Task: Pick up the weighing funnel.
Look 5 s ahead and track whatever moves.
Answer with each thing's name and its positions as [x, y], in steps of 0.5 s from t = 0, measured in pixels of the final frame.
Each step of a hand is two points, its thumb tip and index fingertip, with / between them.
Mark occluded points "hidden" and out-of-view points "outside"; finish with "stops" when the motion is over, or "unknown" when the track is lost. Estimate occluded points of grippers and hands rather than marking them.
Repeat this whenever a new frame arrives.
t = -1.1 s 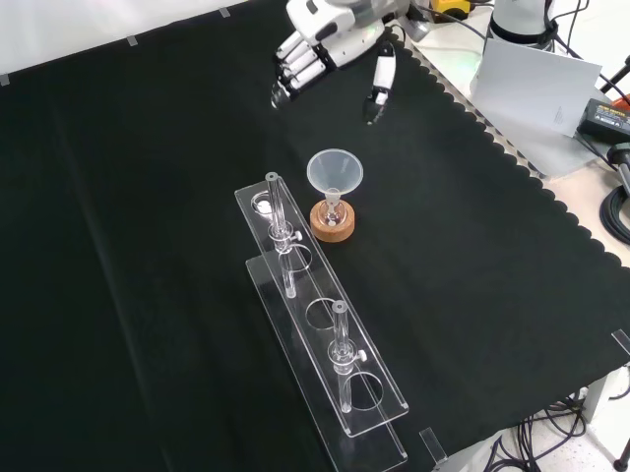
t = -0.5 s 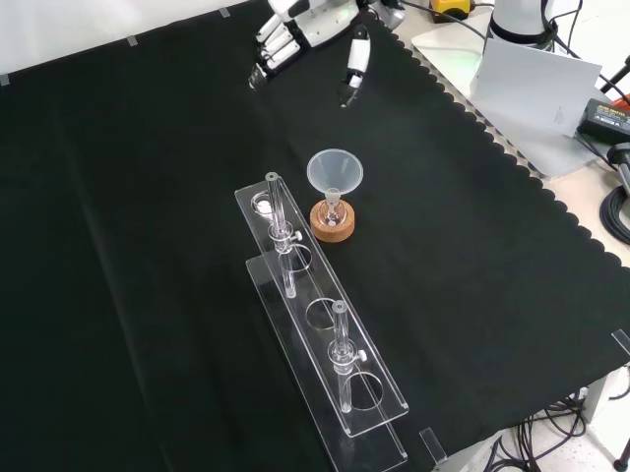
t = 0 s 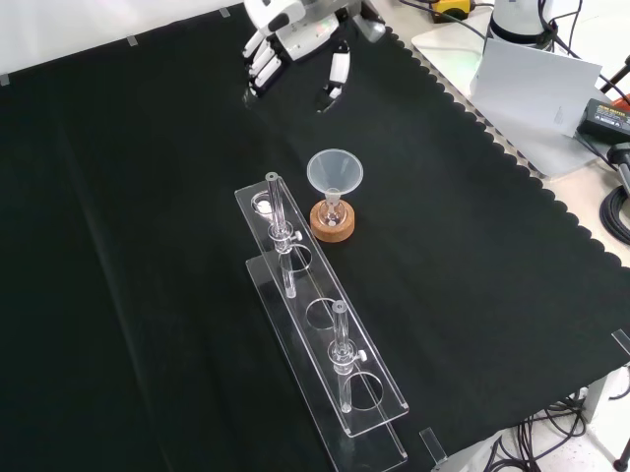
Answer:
white five-fingered robot hand: [319, 111]/[247, 104] [305, 120]/[238, 114] [302, 159]/[237, 159] [299, 170]/[236, 173] [296, 180]/[234, 187] [296, 187]/[234, 196] [297, 193]/[236, 203] [296, 200]/[238, 208] [295, 207]/[239, 214] stops

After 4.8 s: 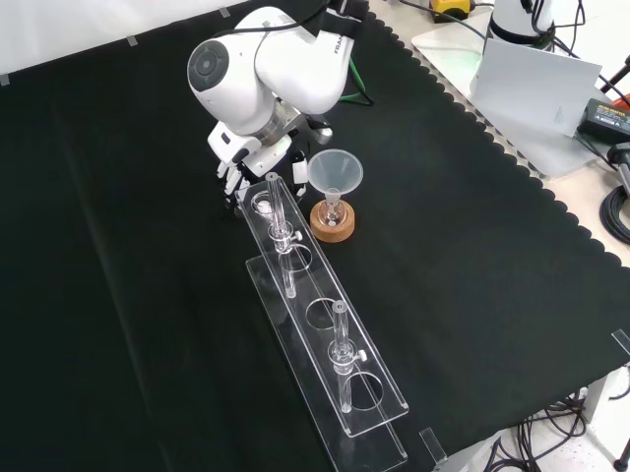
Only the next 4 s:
small glass weighing funnel with white powder: [264, 207] [264, 207] [265, 207] [267, 207] [267, 204] [266, 191] [265, 165] [268, 142] [273, 124]
white five-fingered robot hand: [292, 210]/[239, 216] [292, 212]/[242, 217] [292, 214]/[246, 216] [291, 215]/[250, 214] [289, 209]/[252, 207] [287, 192]/[251, 189] [287, 168]/[249, 164] [290, 144]/[252, 140] [294, 127]/[258, 123]

